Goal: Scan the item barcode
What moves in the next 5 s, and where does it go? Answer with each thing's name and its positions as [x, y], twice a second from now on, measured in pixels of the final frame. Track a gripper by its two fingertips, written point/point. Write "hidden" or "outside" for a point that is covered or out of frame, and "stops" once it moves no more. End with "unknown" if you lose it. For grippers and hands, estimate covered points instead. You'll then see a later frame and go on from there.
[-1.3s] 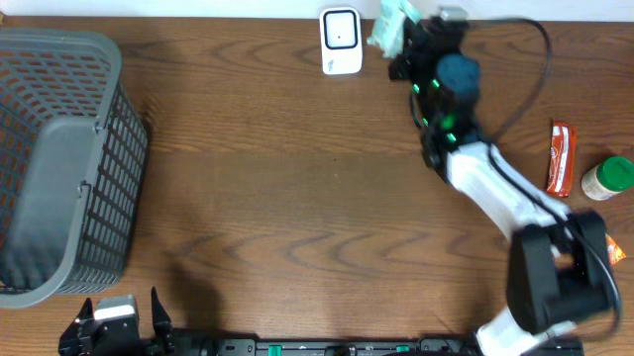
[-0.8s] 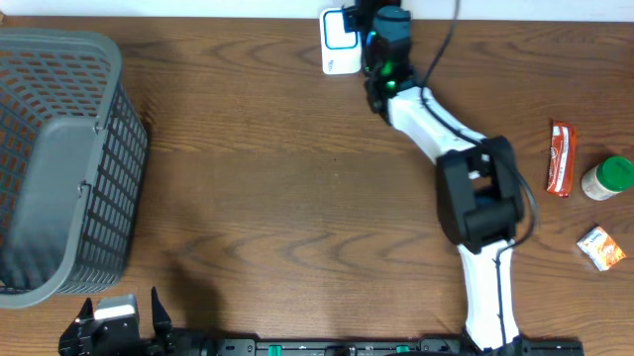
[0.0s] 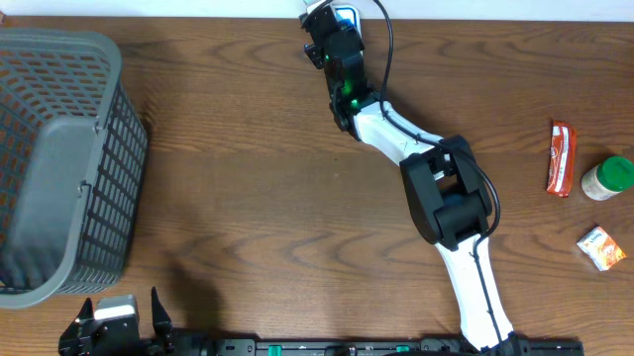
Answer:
light teal wipes packet: hidden hidden hidden [599, 121] [577, 146] [568, 145] stops
red wrapped snack bar: [561, 158] [561, 158] [561, 158] [561, 158] [554, 159] [537, 161] stops
robot's left gripper: [92, 299]/[151, 290] [92, 300]/[151, 290] [92, 300]/[151, 291] [92, 300]/[151, 291] [93, 301]/[151, 291] [80, 287]/[142, 275] [39, 271]/[114, 255] [83, 251]/[146, 245] [100, 266]/[158, 265] [117, 303]/[168, 308] [117, 303]/[168, 309]
robot's right gripper: [326, 11]/[326, 11] outside [601, 58]/[601, 58] [624, 84]/[624, 84] [597, 103]/outside outside outside [617, 183]/outside outside [606, 252]/outside [534, 191]/[592, 201]

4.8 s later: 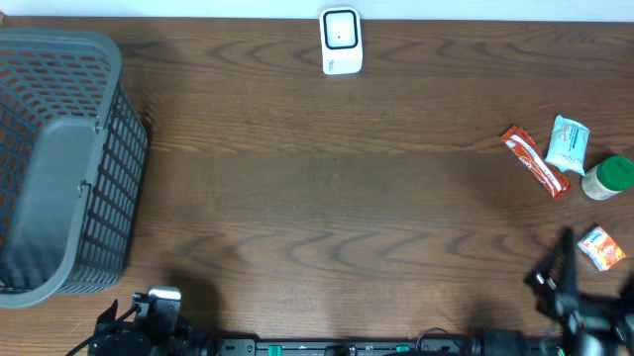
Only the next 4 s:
robot's left gripper: [117, 303]/[168, 308] [117, 303]/[168, 309] [117, 303]/[168, 309] [117, 303]/[168, 309] [117, 303]/[168, 309] [117, 303]/[168, 309] [112, 261]/[174, 265] [190, 197]/[241, 217] [164, 211]/[209, 202]
robot's right gripper: [566, 218]/outside [520, 184]/[568, 191] [502, 187]/[545, 203] [494, 193]/[536, 210] stops

